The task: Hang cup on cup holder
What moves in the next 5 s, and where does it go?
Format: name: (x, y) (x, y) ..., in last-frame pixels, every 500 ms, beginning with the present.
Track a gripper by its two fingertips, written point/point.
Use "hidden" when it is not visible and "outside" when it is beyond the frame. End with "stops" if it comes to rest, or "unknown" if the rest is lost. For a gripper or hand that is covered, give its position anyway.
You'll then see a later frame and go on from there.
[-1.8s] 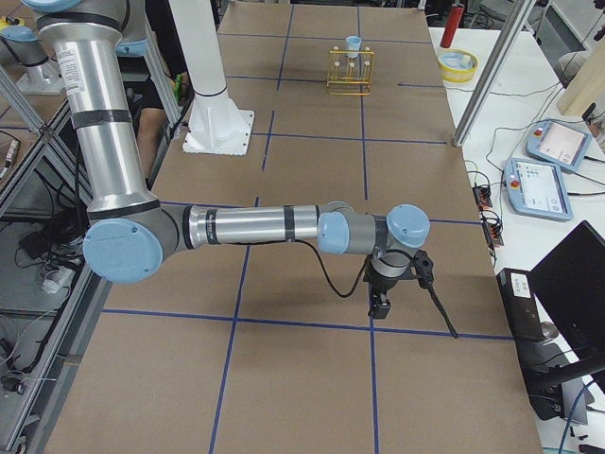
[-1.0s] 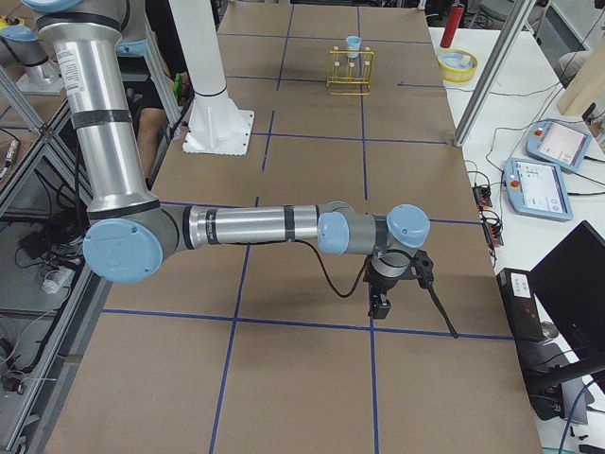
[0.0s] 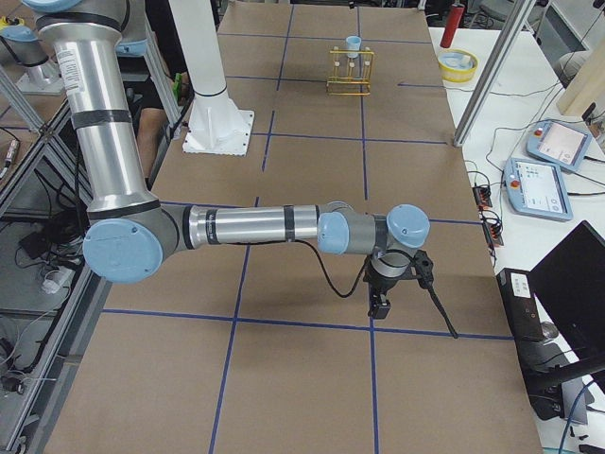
robot's left gripper: (350, 3)/(350, 12) (346, 8)/(347, 19) (342, 18)/(344, 29) (342, 25)/(345, 35) (341, 32)/(346, 40) (337, 41)/(343, 48) (340, 37)/(346, 44) (343, 39)/(349, 47) (345, 43)/(351, 51) (346, 47)/(352, 55) (345, 49)/(352, 57)

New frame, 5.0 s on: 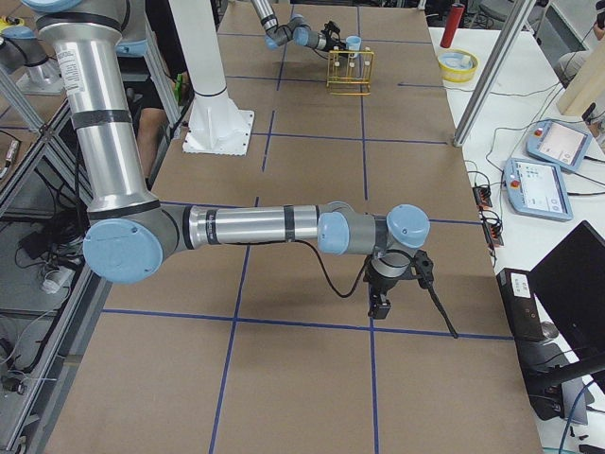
light blue cup: (354, 46) (354, 46) (354, 46) (354, 46) (354, 46) (354, 45) (354, 44) (360, 36) (359, 23) (357, 10) (354, 6)
robot's left gripper: (345, 49)/(352, 57) (345, 48)/(351, 57) (345, 48)/(352, 57) (346, 48)/(352, 57) (347, 47)/(354, 56) (348, 47)/(355, 55) (351, 47)/(356, 53) (357, 39)/(363, 45) (359, 31)/(364, 33) (357, 19)/(360, 15) (355, 12)/(358, 0)

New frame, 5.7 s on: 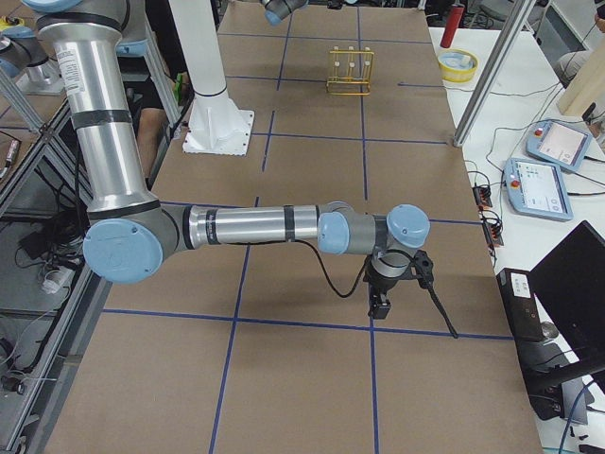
light blue cup: (351, 0) (348, 1) (346, 3) (341, 9) (336, 18) (332, 26) (333, 29) (334, 32) (335, 32) (337, 33) (339, 37)
robot's left gripper: (351, 7)/outside (348, 3)/outside (346, 5)/outside (341, 12)/(345, 1) (338, 23)/(341, 15) (333, 31)/(336, 23) (333, 34)/(336, 27) (335, 36)/(337, 28) (337, 35)/(339, 27) (340, 38)/(342, 30) (341, 42)/(343, 34)

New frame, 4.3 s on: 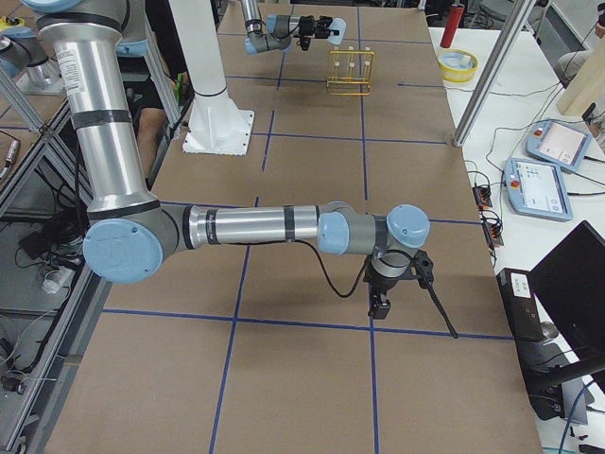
light blue cup: (337, 31) (338, 35) (339, 38) (339, 40) (337, 47) (335, 54) stops
robot's left gripper: (338, 36)/(340, 28) (341, 41)/(343, 33) (341, 44)/(343, 36) (341, 45)/(343, 36) (340, 44)/(342, 32) (340, 35)/(344, 22) (338, 33)/(343, 15) (338, 31)/(342, 9) (343, 26)/(345, 4) (353, 16)/outside (366, 6)/outside

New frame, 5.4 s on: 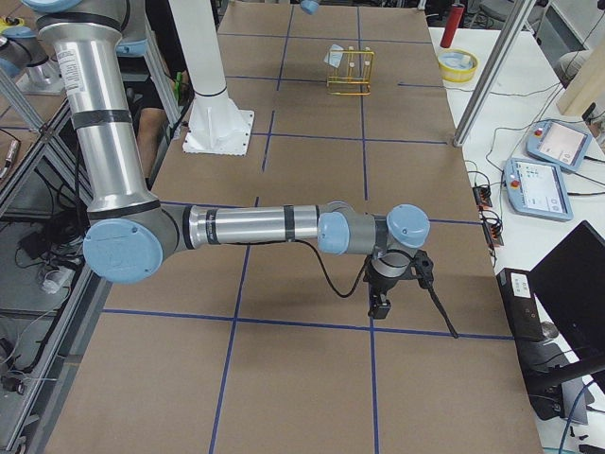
robot's left gripper: outside outside outside/(375, 2) outside outside outside outside/(340, 1) stops

